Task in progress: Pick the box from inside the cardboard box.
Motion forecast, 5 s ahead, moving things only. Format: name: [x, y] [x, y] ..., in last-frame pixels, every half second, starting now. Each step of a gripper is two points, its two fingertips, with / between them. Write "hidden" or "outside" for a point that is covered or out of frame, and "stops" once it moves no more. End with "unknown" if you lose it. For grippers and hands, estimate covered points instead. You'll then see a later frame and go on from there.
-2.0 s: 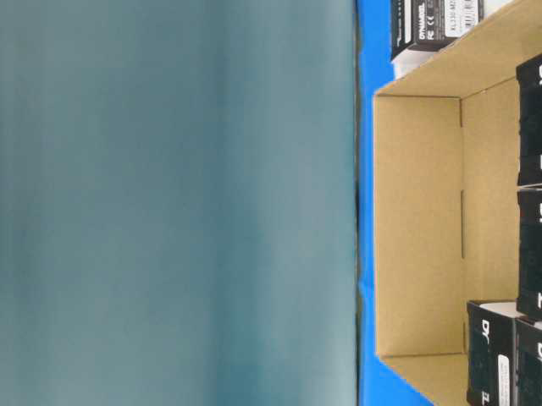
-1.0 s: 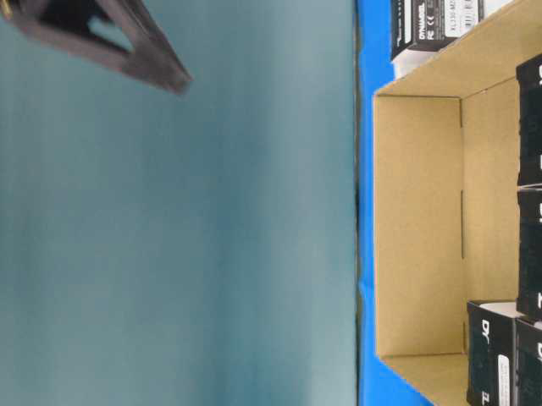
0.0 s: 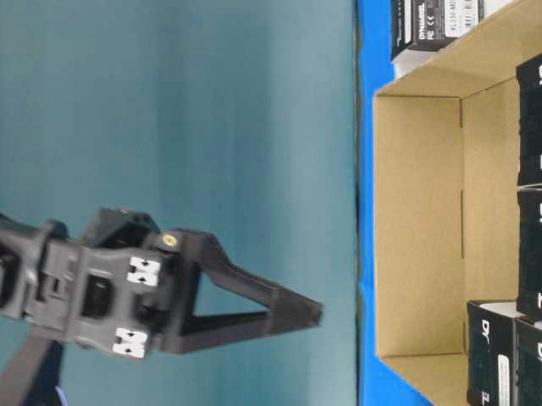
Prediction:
small black Dynamixel box: [511, 355] [511, 355] [511, 355] [511, 355] [511, 355] [497, 349] [476, 337] [469, 333] stops
black robot gripper: [320, 316]/[321, 310] [375, 343]/[365, 324] [430, 371]/[409, 337] [473, 378]/[445, 343] [516, 385]/[482, 349] [503, 372]/[471, 339] [472, 347]/[446, 320] [466, 342]/[441, 316] [344, 339]/[340, 313] [218, 336]/[236, 310] [136, 334]/[169, 308]

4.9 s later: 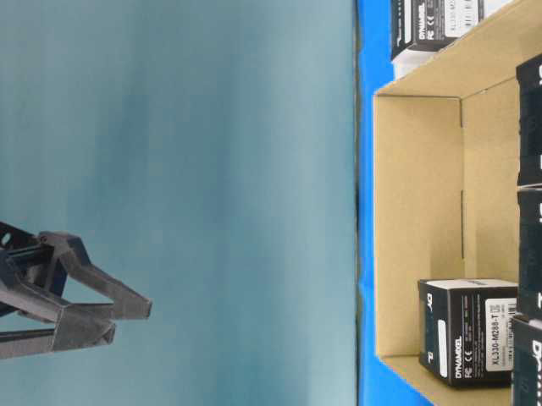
small black Dynamixel box: [469, 332] [469, 332] [469, 332] [469, 332] [469, 332] [464, 335] [354, 312] [123, 227] [33, 122] [4, 23] hidden
black robot gripper: [113, 333]/[150, 308] [254, 336]/[266, 312] [427, 327]/[400, 306] [454, 329]/[421, 312] [514, 342]/[471, 323] [504, 336]/[466, 321] [383, 308]/[363, 295] [146, 220]/[147, 214] [58, 140]/[72, 144] outside outside

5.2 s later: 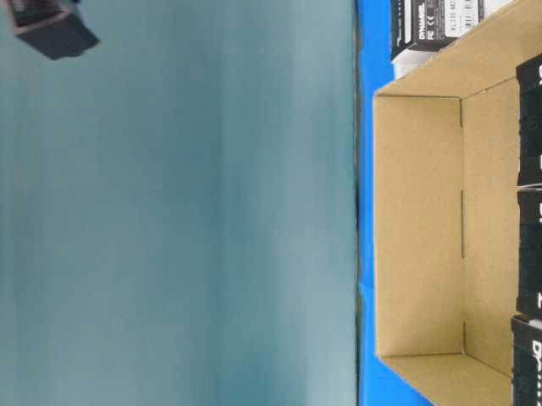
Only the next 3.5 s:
small black Dynamixel box: hidden hidden [449, 4] [466, 6] [468, 6] stops
black robot gripper: outside outside [433, 3]/[451, 0] [445, 8]/[467, 0] [440, 8]/[460, 0] [425, 6]/[440, 0] [366, 14]/[374, 0] [320, 12]/[323, 0]

